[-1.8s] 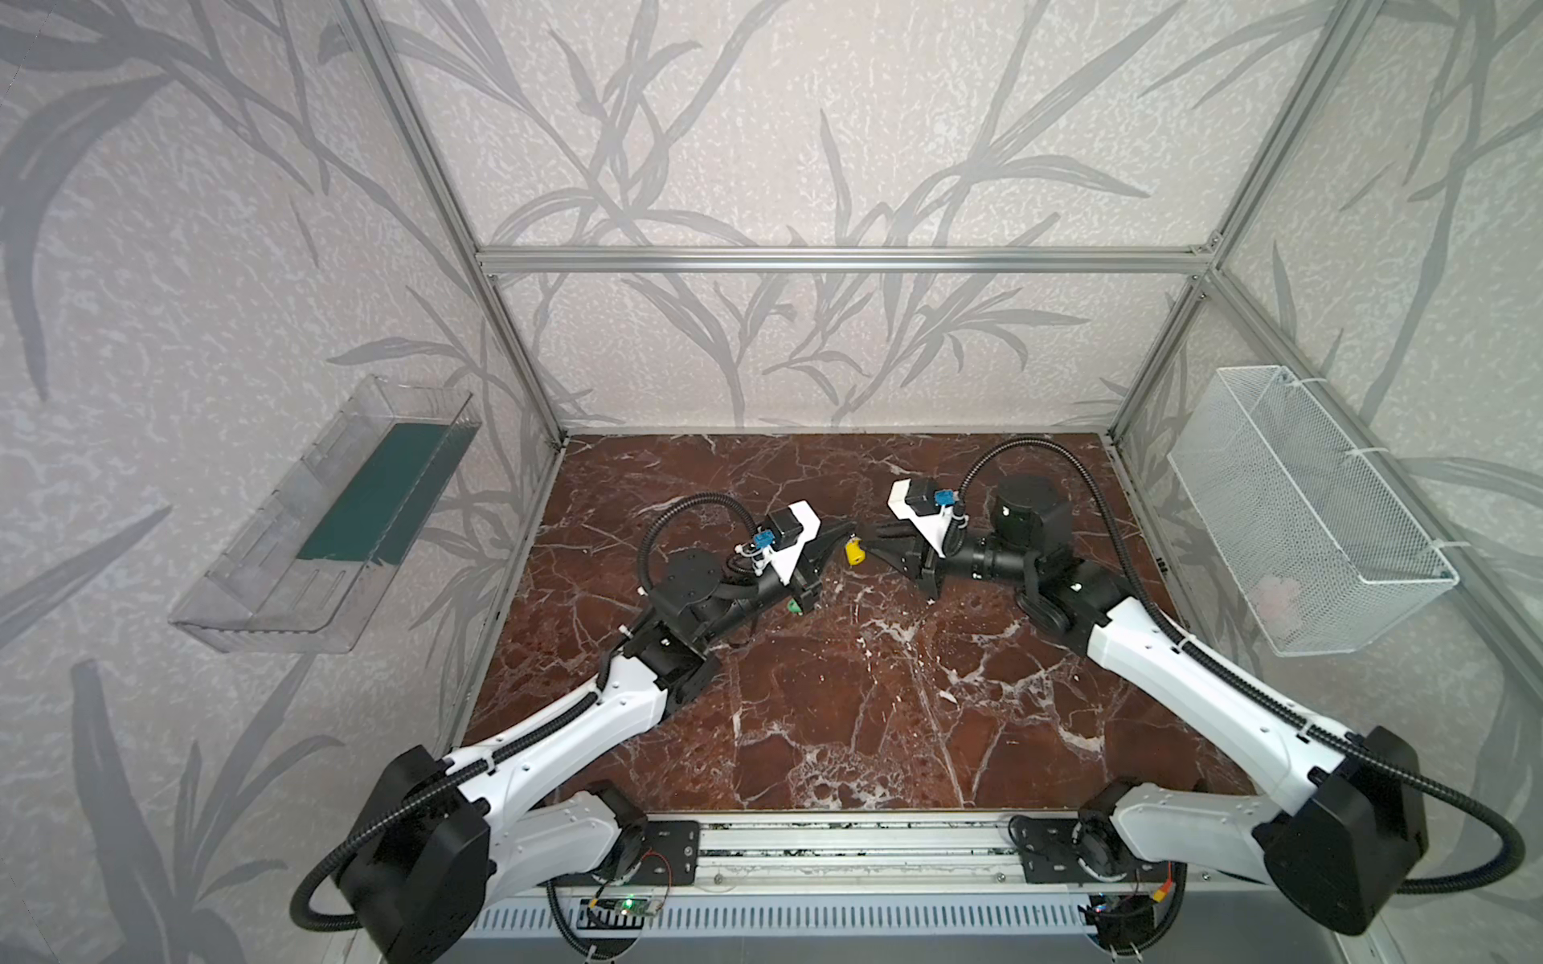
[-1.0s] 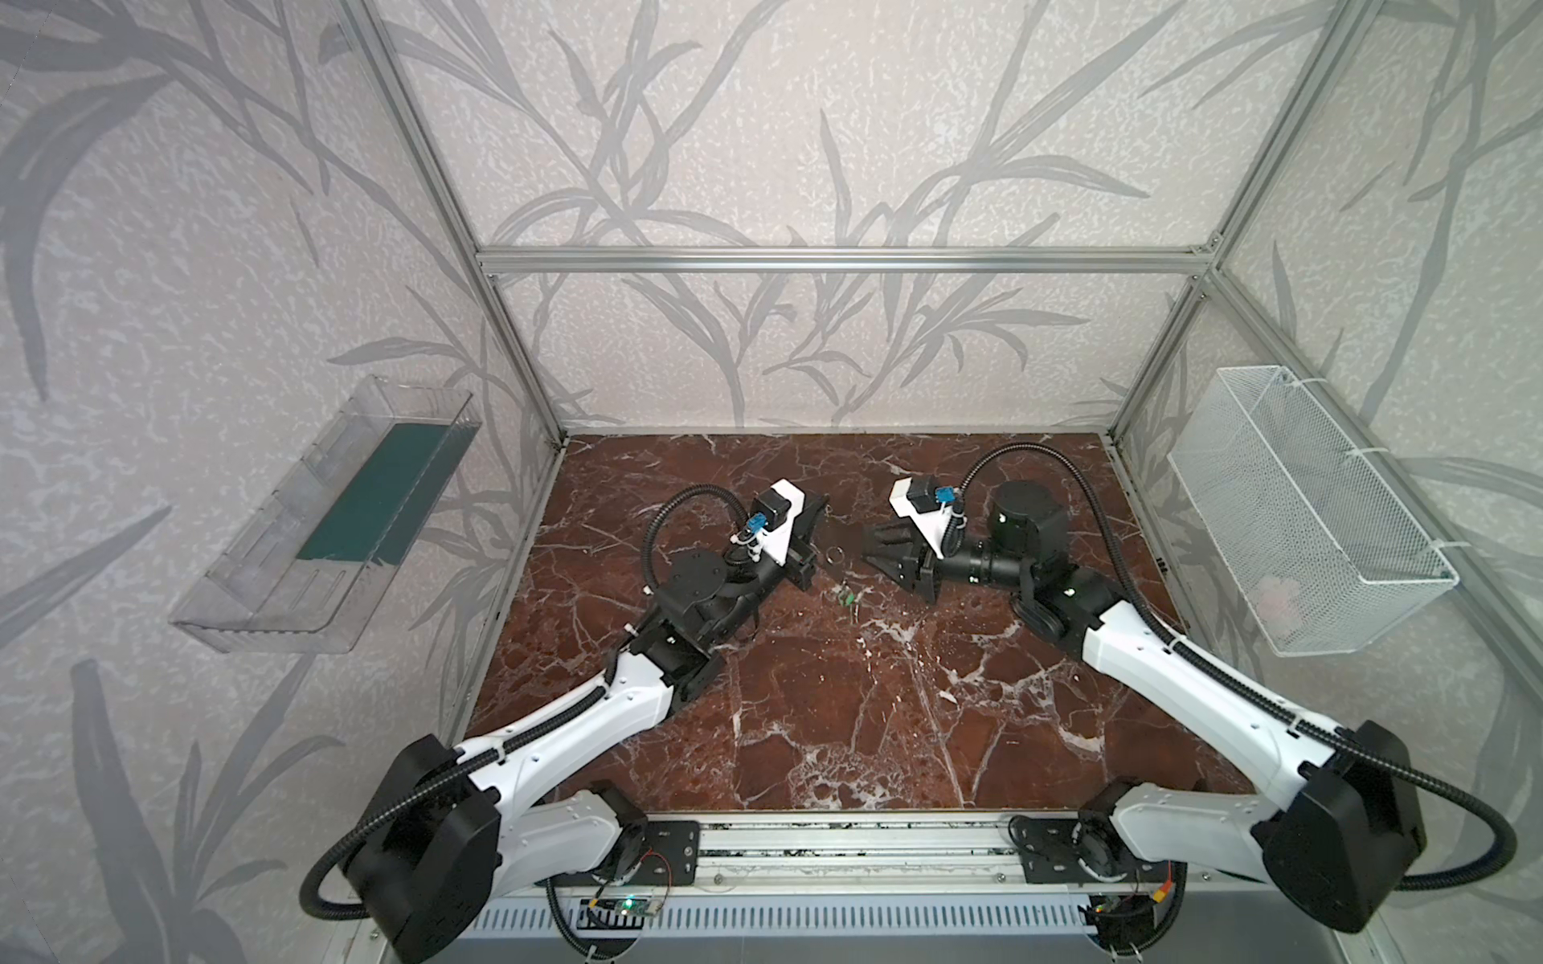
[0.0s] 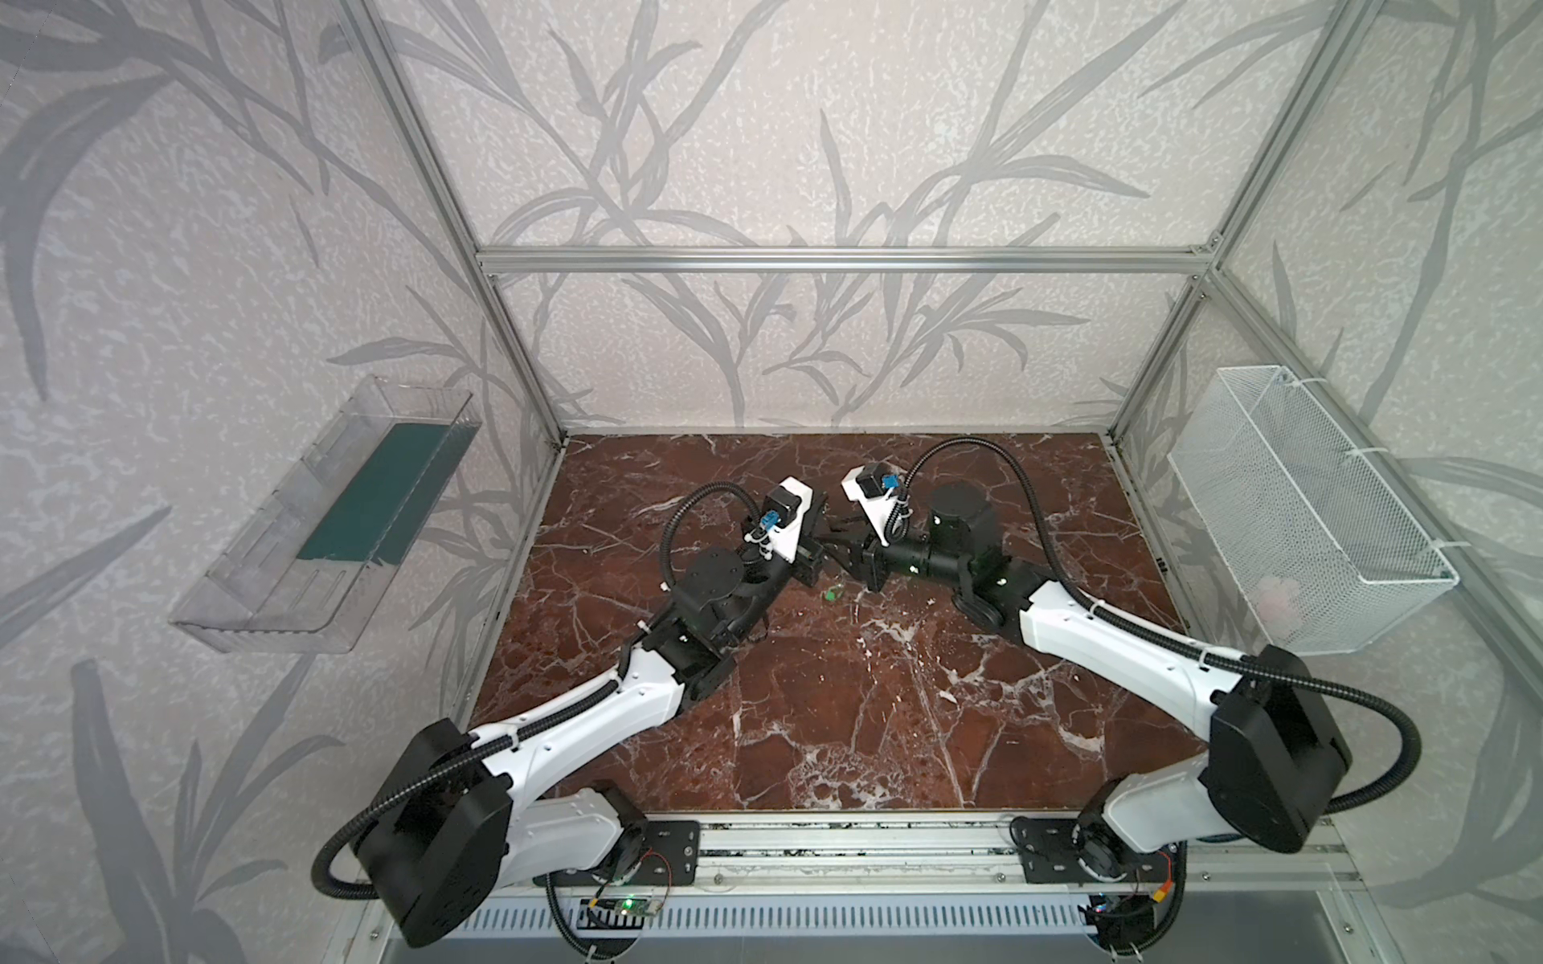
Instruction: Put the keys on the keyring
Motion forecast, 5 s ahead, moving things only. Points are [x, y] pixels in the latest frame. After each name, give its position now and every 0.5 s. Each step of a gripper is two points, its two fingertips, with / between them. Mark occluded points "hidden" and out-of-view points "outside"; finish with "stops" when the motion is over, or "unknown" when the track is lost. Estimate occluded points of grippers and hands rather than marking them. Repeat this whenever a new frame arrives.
perforated metal keyring plate: [822, 557] [825, 559] [825, 552] [827, 515] [825, 511] [822, 507] [822, 506] [810, 508] [785, 512] [760, 515] [737, 512]
key with green tag: [832, 593] [831, 591] [823, 604] [837, 590] [838, 587] [839, 584] [840, 583] [826, 581] [794, 576] [761, 572] [727, 572]
robot's left gripper: [826, 495]/[826, 495] [827, 493]/[827, 493] [812, 464]/[828, 473] [753, 469]/[773, 475] [766, 495]/[783, 501] [789, 502]/[801, 507] [799, 501]/[801, 502] [801, 502]/[802, 502] [783, 493]/[783, 493] [754, 507]/[754, 507] [721, 510]/[721, 510]
robot's right gripper: [814, 539]/[824, 526] [815, 529]/[815, 529] [819, 532]/[819, 532] [835, 511]/[835, 511] [834, 506]/[835, 506] [834, 502]/[834, 502] [834, 501]/[834, 501] [836, 500]/[839, 496] [844, 518]/[851, 514] [868, 515]/[878, 509] [874, 518]/[885, 513]

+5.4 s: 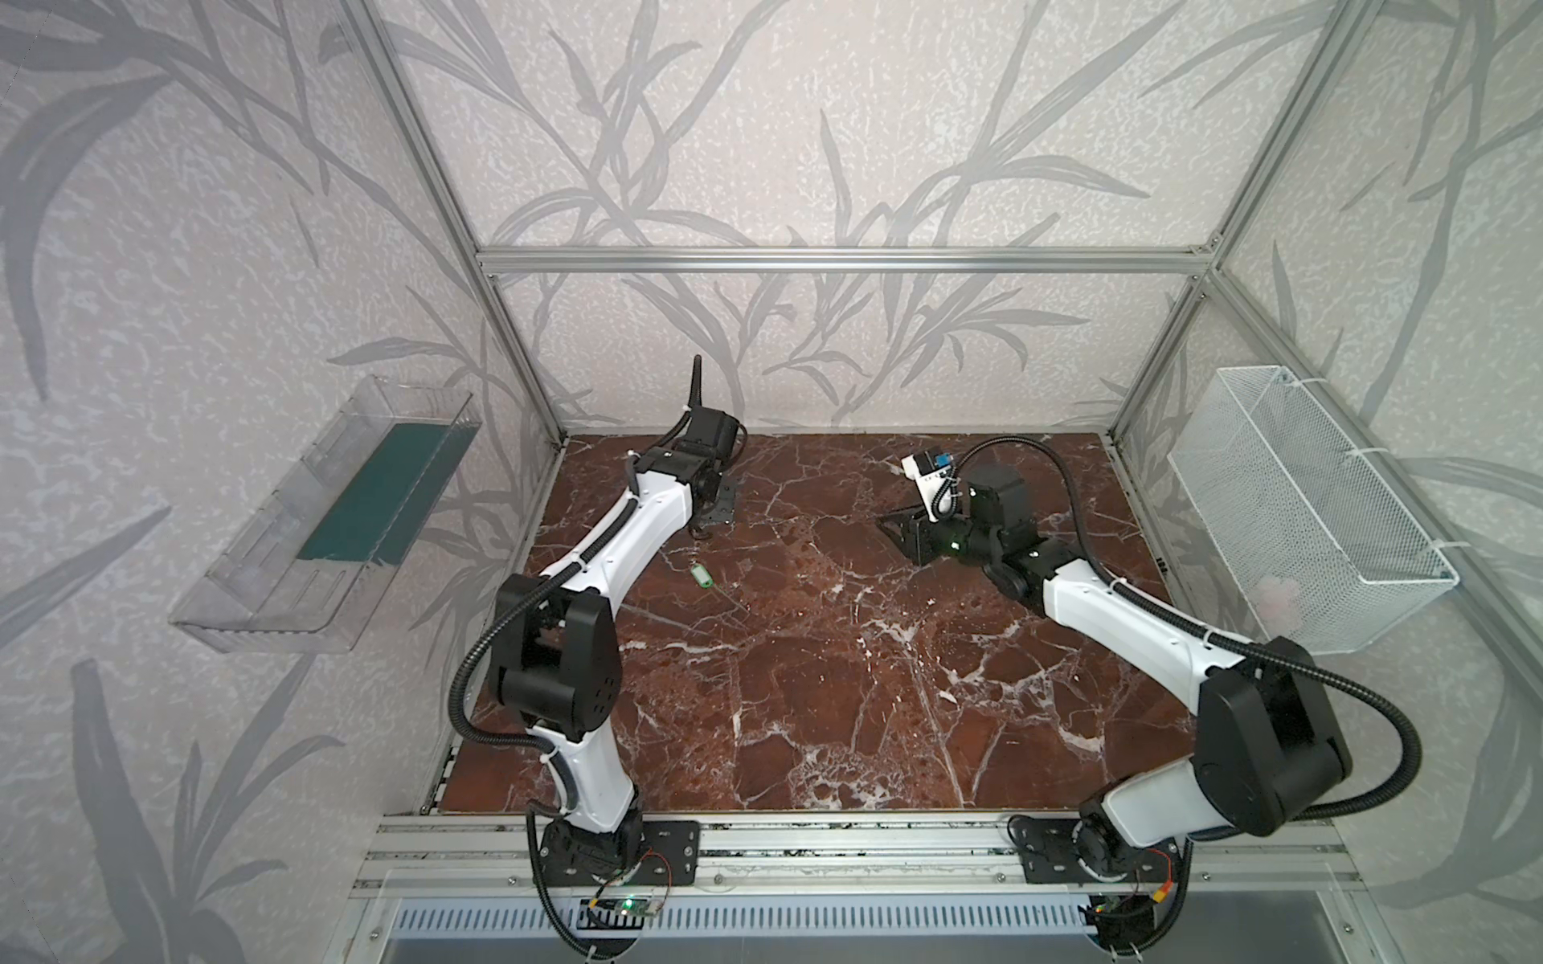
perforated metal keyring plate: [718, 509] [735, 509] [774, 513] [787, 515] [796, 516] [794, 531] stops
key with green tag: [699, 574] hidden [726, 574] [738, 572] stops
robot's left gripper: [702, 502]/[702, 502] [726, 506]/[726, 506] [766, 509]/[766, 509] [780, 514]/[780, 514] [792, 516]/[796, 516] [803, 515]/[814, 516] [818, 514]/[838, 514] [756, 533]/[777, 532] [742, 566]/[763, 566] [744, 575]/[765, 574] [738, 550]/[760, 548]

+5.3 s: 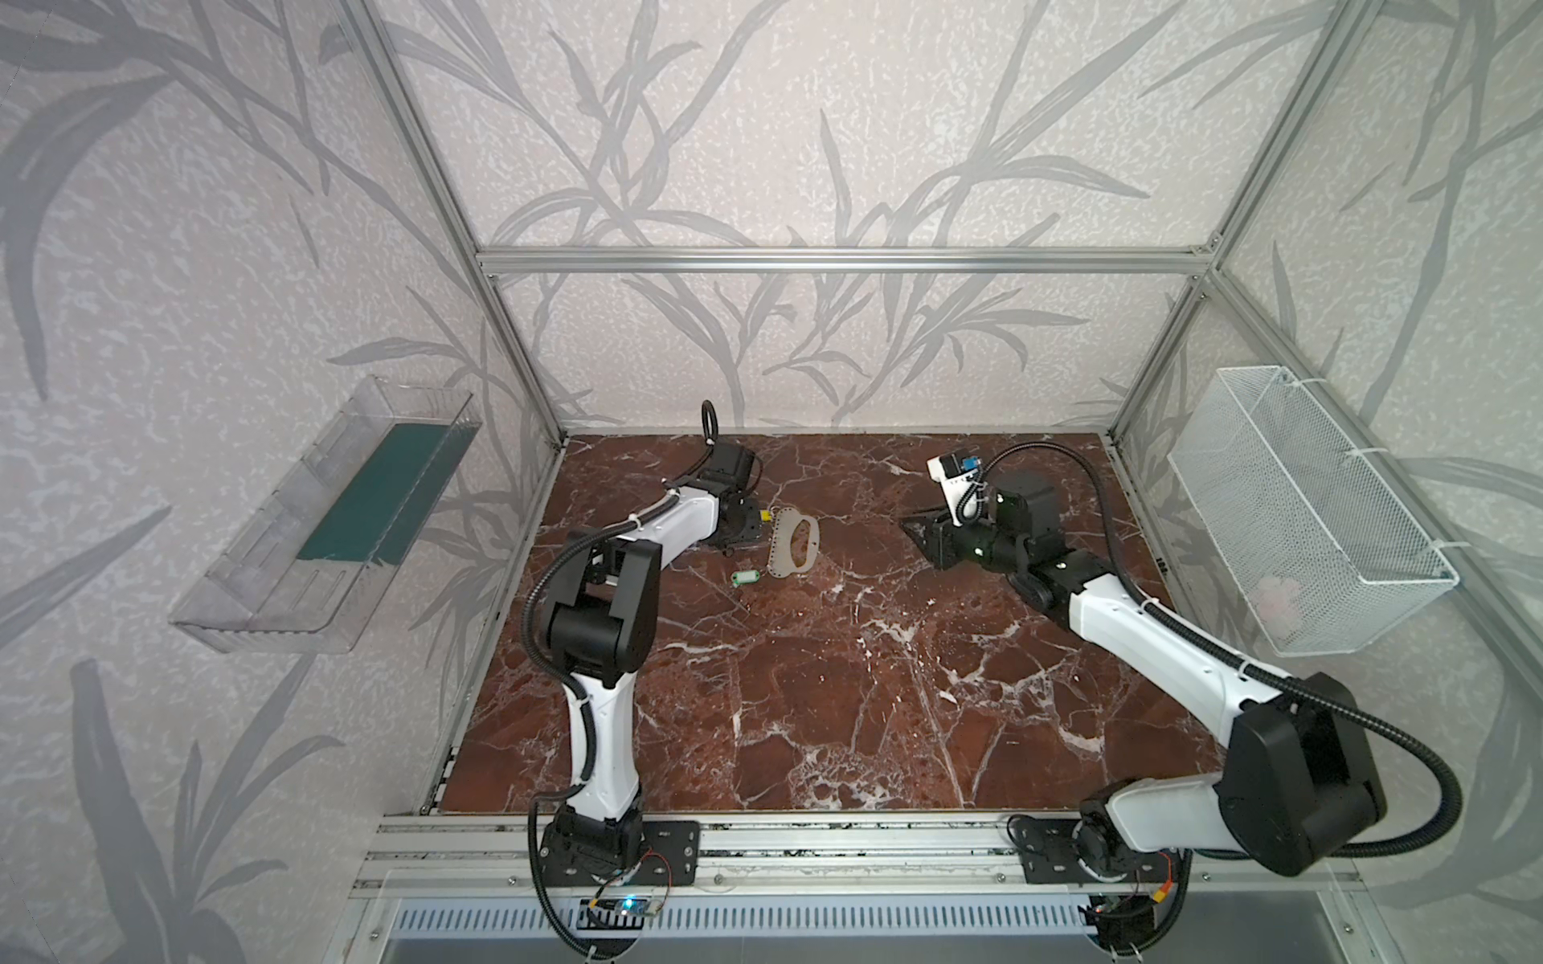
robot's left gripper: [729, 530]/[750, 527] [725, 524]/[745, 522] [730, 521]/[749, 520] [736, 511]/[755, 509] [745, 488]/[765, 487] [729, 492]/[751, 490] [674, 483]/[716, 481] [578, 521]/[641, 505] [572, 582]/[630, 562] [601, 584]/[657, 572] [604, 566]/[660, 557]
robot's right gripper: [900, 520]/[912, 514] [900, 520]/[912, 514] [900, 520]/[912, 514] [900, 521]/[912, 515] [900, 521]/[912, 515] [903, 520]/[917, 514] [926, 510]/[960, 500] [991, 503]/[1043, 504] [996, 506]/[1051, 507] [1013, 545]/[1068, 542] [1012, 538]/[1067, 535]

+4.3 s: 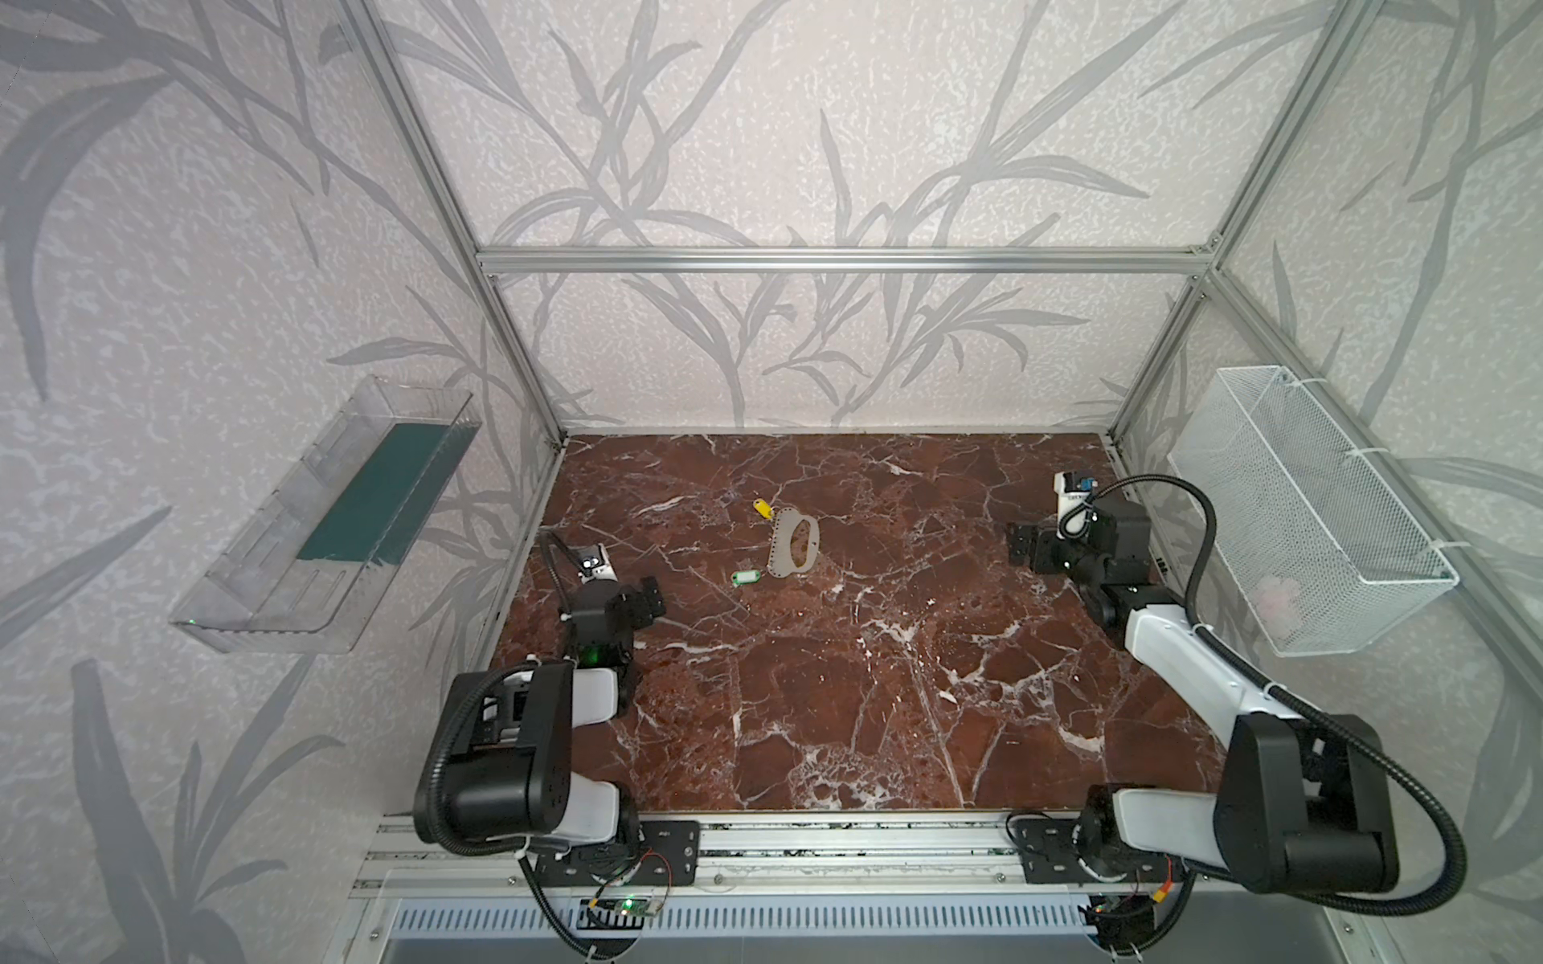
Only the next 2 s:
robot's right gripper: [1009, 525]/[1064, 525] [1011, 543]/[1066, 539] [997, 554]/[1049, 548] [976, 569]/[1026, 557] [976, 569]/[1026, 556]

